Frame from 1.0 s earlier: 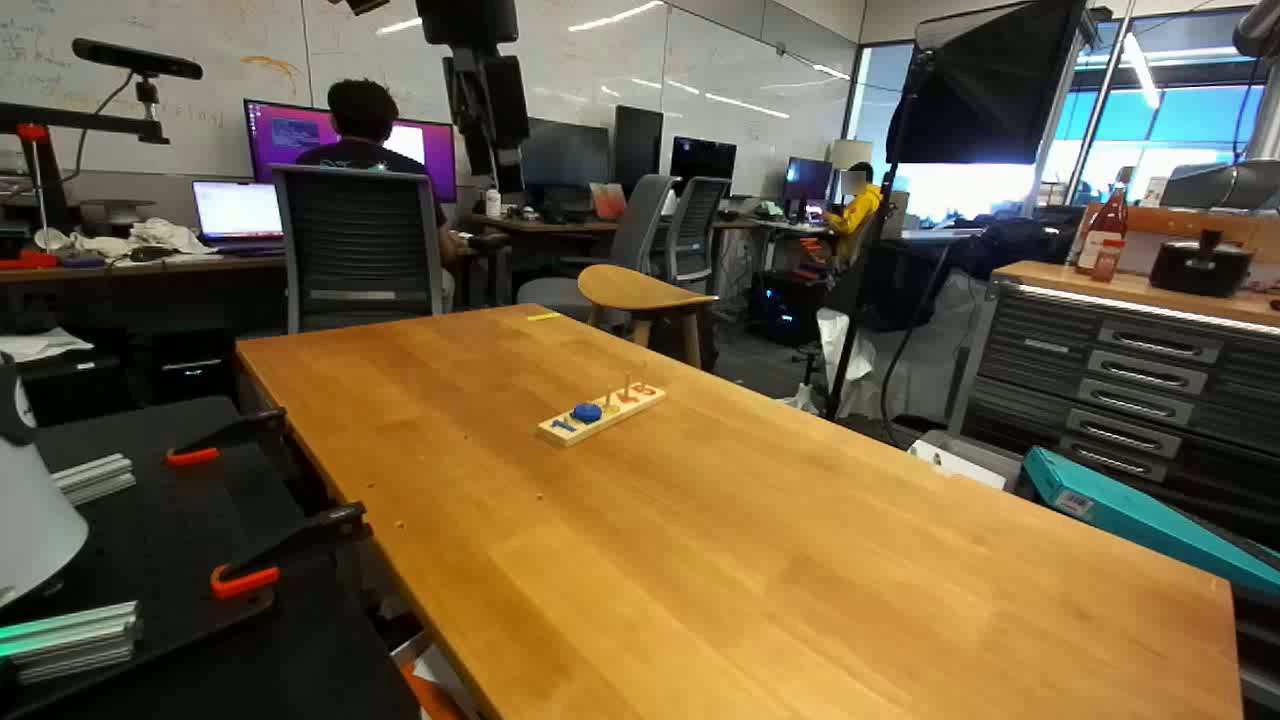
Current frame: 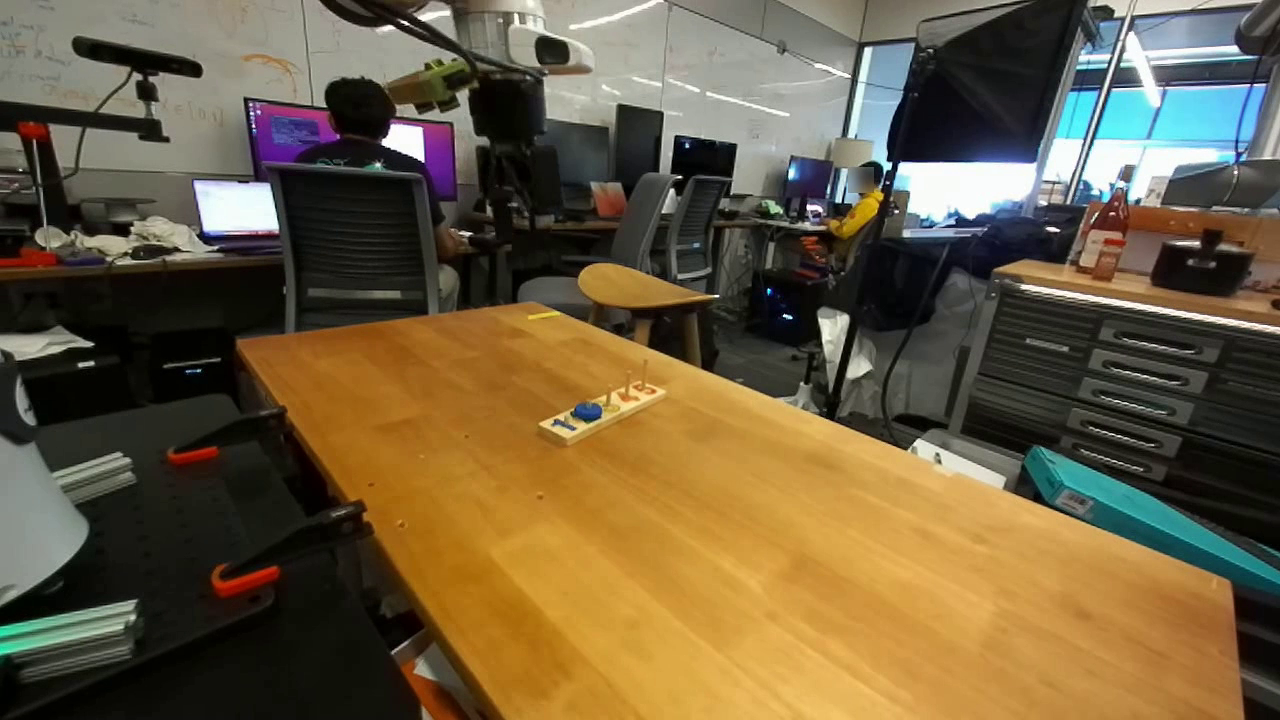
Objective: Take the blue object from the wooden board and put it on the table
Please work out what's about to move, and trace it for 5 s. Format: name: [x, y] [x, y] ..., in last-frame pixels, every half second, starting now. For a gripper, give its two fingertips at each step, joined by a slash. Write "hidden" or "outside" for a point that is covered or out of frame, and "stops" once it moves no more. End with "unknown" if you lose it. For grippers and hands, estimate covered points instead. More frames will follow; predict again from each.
blue round piece: [586, 412] [586, 412] [586, 412] [586, 412] [586, 412] [589, 414] [594, 411] [600, 393] [636, 354] [665, 406] [646, 464]
gripper: [541, 250]/[506, 240] [615, 335]/[575, 323] [619, 404]/[581, 386] [612, 403]/[577, 384] [619, 412]/[584, 392] [609, 427]/[583, 410] [608, 419]/[591, 408] [612, 402]/[596, 392] [649, 360]/[634, 351] [680, 417]/[665, 405] [662, 470]/[642, 451]

